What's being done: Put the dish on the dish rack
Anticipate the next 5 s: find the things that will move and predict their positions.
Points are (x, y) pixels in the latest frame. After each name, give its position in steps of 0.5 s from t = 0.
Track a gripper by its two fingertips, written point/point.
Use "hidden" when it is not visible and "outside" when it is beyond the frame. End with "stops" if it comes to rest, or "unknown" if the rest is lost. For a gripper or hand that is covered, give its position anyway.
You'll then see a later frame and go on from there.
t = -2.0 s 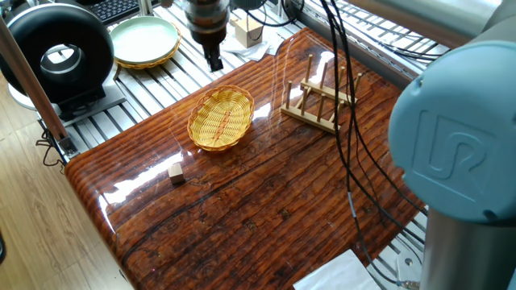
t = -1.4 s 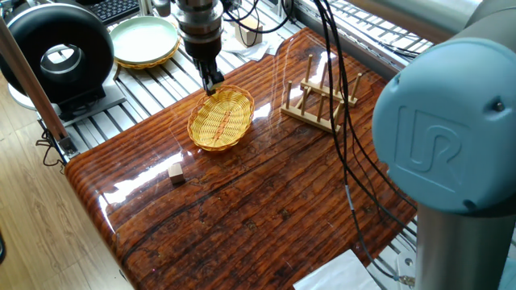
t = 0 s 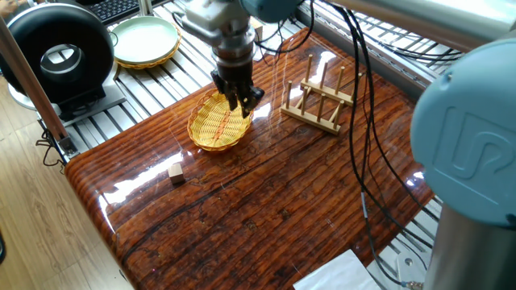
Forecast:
yellow woven dish: (221, 118) (221, 118) (221, 118) (221, 118) (221, 118) (219, 116) (219, 114) (224, 107) (232, 92) (238, 79) (243, 80)
gripper: (246, 117)/(233, 109) (249, 121)/(234, 114) (250, 124)/(237, 118) (256, 127)/(243, 121) (256, 127)/(242, 122) (251, 126)/(245, 124) (246, 127)/(246, 127) (252, 117)/(251, 117) (255, 92)/(254, 92) (257, 72)/(257, 72) (261, 72)/(261, 72)

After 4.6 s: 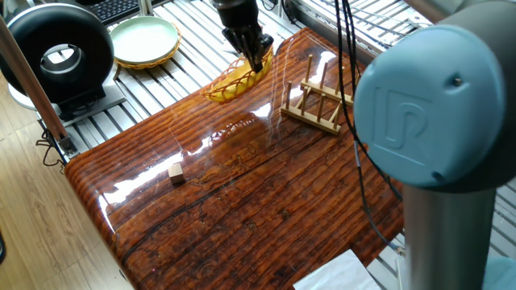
yellow woven dish: (238, 77) (246, 79) (260, 75) (272, 74) (283, 72) (293, 68) (304, 55) (310, 46) (315, 45) (319, 46) (321, 53)
gripper: (257, 71)/(257, 71) (263, 72)/(262, 72) (276, 64)/(276, 64) (287, 57)/(287, 57) (299, 56)/(299, 56) (310, 54)/(310, 54) (317, 42)/(317, 42) (323, 32)/(322, 32) (328, 26)/(328, 26) (331, 32)/(331, 32) (335, 38)/(335, 38)

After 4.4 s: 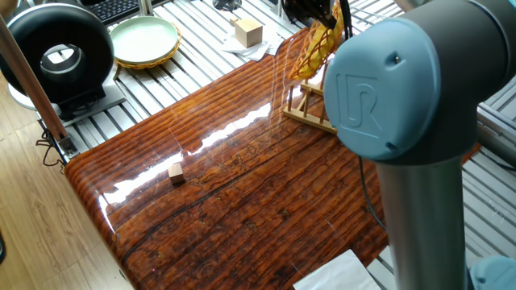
yellow woven dish: (318, 44) (321, 52) (323, 60) (323, 62) (323, 64) (323, 64) (331, 58) (338, 51) (340, 50) hidden hidden
gripper: (330, 29)/(330, 29) (334, 36)/(334, 36) (335, 42)/(335, 42) (334, 48)/(334, 48) (336, 49)/(335, 49) (338, 48)/(337, 48) (339, 42)/(338, 42) (343, 36)/(343, 36) (350, 33)/(349, 33) (355, 35)/(355, 35) (361, 36)/(361, 36)

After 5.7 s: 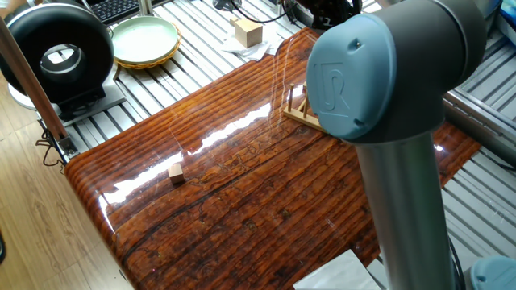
gripper: (368, 31)/(367, 32) (368, 31)/(368, 31) (367, 34)/(366, 34) (367, 39)/(366, 39) (371, 41)/(371, 41) (373, 42)/(373, 42) (372, 42)/(371, 43) (369, 42)/(368, 42) (365, 43)/(365, 43) (363, 44)/(362, 45) (360, 47)/(359, 47)

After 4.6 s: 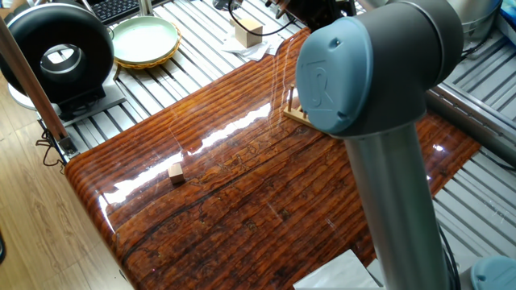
gripper: (362, 45)/(362, 45) (359, 48)/(359, 48) (357, 49)/(356, 50) (355, 52)/(354, 52) (354, 53)/(353, 54) (352, 55)/(349, 58) (351, 55)/(348, 58) (351, 53)/(345, 58) (349, 54)/(341, 60) (346, 54)/(341, 58) (344, 53)/(335, 60)

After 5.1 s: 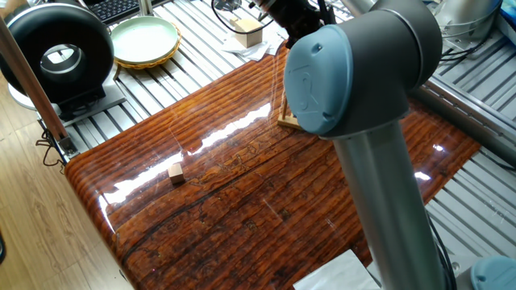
gripper: (344, 53)/(334, 60) (342, 54)/(329, 63) (336, 57)/(322, 66) (331, 61)/(317, 69) (325, 56)/(314, 63) (302, 60)/(299, 61) (273, 68)/(272, 67) (228, 72)/(228, 72) (217, 70)/(217, 69) stops

